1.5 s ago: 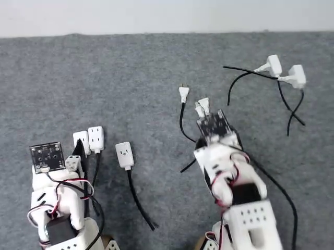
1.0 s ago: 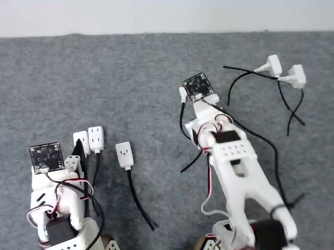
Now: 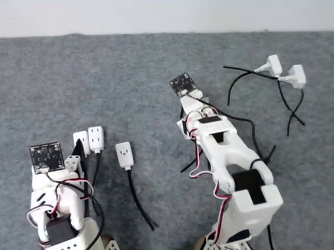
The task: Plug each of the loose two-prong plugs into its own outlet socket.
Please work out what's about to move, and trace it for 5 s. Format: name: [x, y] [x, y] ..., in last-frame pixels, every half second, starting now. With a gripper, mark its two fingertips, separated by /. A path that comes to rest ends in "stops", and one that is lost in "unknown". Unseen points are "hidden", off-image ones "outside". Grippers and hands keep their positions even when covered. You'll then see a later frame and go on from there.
left gripper: [75, 141]/[79, 139] [75, 141]/[79, 139] [75, 141]/[79, 140] [75, 141]/[79, 140] [74, 141]/[79, 140] [67, 139]/[82, 136] [55, 136]/[87, 131] [92, 127]/[123, 140] [109, 132]/[135, 157] [102, 132]/[126, 148] [81, 131]/[110, 132]
right gripper: [192, 111]/[204, 106] [193, 111]/[204, 107] [194, 110]/[204, 107] [197, 112]/[203, 109] [197, 111]/[202, 109] [183, 125]/[188, 122] [160, 148]/[165, 143] [146, 171]/[150, 166] [146, 175]/[151, 168] [149, 178]/[156, 170] [155, 184]/[163, 174]

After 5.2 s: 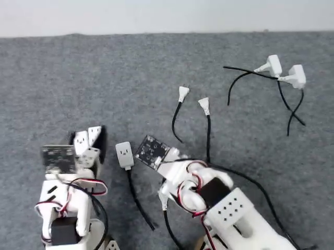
left gripper: [73, 131]/[103, 125] [69, 126]/[99, 122] [68, 125]/[98, 122] [68, 125]/[98, 122] [68, 125]/[98, 122] [73, 126]/[102, 124] [93, 128]/[122, 131] [90, 129]/[119, 132] [83, 127]/[112, 128] stops
right gripper: [158, 186]/[166, 176] [155, 199]/[164, 187] [157, 200]/[167, 189] [158, 201]/[168, 191] [158, 201]/[166, 193] [157, 195]/[163, 188] [152, 178]/[158, 172] [153, 183]/[160, 174] [152, 199]/[160, 189] [151, 207]/[160, 197] [157, 203]/[165, 193]

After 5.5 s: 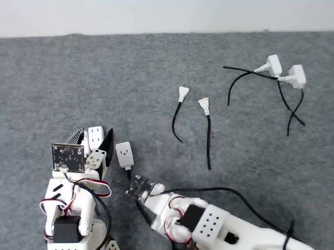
left gripper: [83, 127]/[112, 128] [83, 127]/[112, 128] [83, 127]/[112, 128] [83, 126]/[112, 127] [95, 130]/[123, 133] [103, 134]/[128, 144] [103, 133]/[127, 144] [79, 128]/[107, 127] stops
right gripper: [148, 213]/[156, 202] [146, 215]/[153, 205] [145, 214]/[150, 208] [144, 197]/[148, 191] [138, 180]/[143, 175] [138, 176]/[143, 171] [144, 176]/[149, 169] [150, 187]/[158, 177] [149, 189]/[156, 180] [147, 191]/[155, 182] [147, 190]/[152, 184]

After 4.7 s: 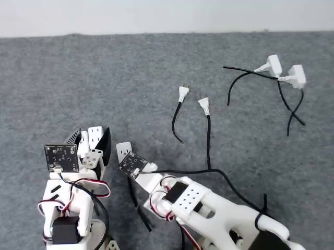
white two-prong plug with black cord: hidden hidden hidden [130, 167] [129, 165] [129, 165] [130, 166] [137, 168] stops
left gripper: [80, 128]/[109, 127] [84, 129]/[112, 129] [90, 130]/[118, 134] [97, 131]/[125, 139] [94, 131]/[122, 140] [95, 132]/[123, 143] [104, 135]/[131, 151] [109, 133]/[133, 150] [112, 133]/[135, 152] [101, 133]/[126, 144] [79, 133]/[110, 129]
right gripper: [147, 192]/[154, 183] [144, 186]/[149, 181] [137, 178]/[141, 173] [129, 170]/[134, 165] [128, 169]/[132, 164] [128, 169]/[132, 164] [130, 169]/[134, 164] [136, 172]/[141, 167] stops

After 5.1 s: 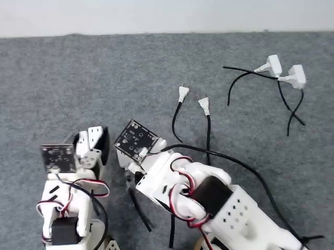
left gripper: [75, 133]/[107, 126] [35, 137]/[63, 122] [24, 145]/[42, 127] [12, 152]/[21, 131] [0, 159]/[0, 136] stops
right gripper: [135, 172]/[140, 167] [113, 155]/[116, 149] [113, 153]/[116, 147] [113, 150]/[116, 144] [114, 147]/[116, 142] [112, 146]/[114, 141] [110, 146]/[113, 140] [111, 144]/[113, 139] [112, 144]/[114, 139] stops

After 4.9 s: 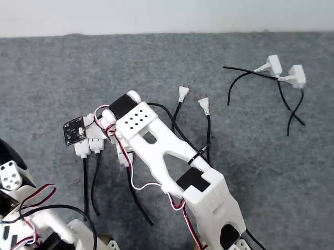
white outlet socket with black cord: [125, 153] [124, 153] [124, 153] [123, 152] [123, 151] [122, 149] [122, 149] [122, 148] [121, 143] stops
left gripper: [0, 159]/[0, 136] [0, 159]/[0, 136] [0, 159]/[0, 136] [0, 159]/[0, 136] [0, 159]/[0, 136] [0, 159]/[0, 136] [0, 159]/[0, 136] [0, 159]/[0, 136] [0, 159]/[0, 136] [0, 159]/[0, 136] [0, 148]/[2, 129]
right gripper: [115, 144]/[117, 139] [114, 143]/[116, 137] [113, 142]/[115, 137] [111, 145]/[113, 140] [109, 148]/[111, 143] [108, 145]/[110, 139] [106, 141]/[108, 135] [108, 138]/[110, 132] [109, 131]/[110, 126] [110, 129]/[112, 123] [109, 129]/[111, 120]

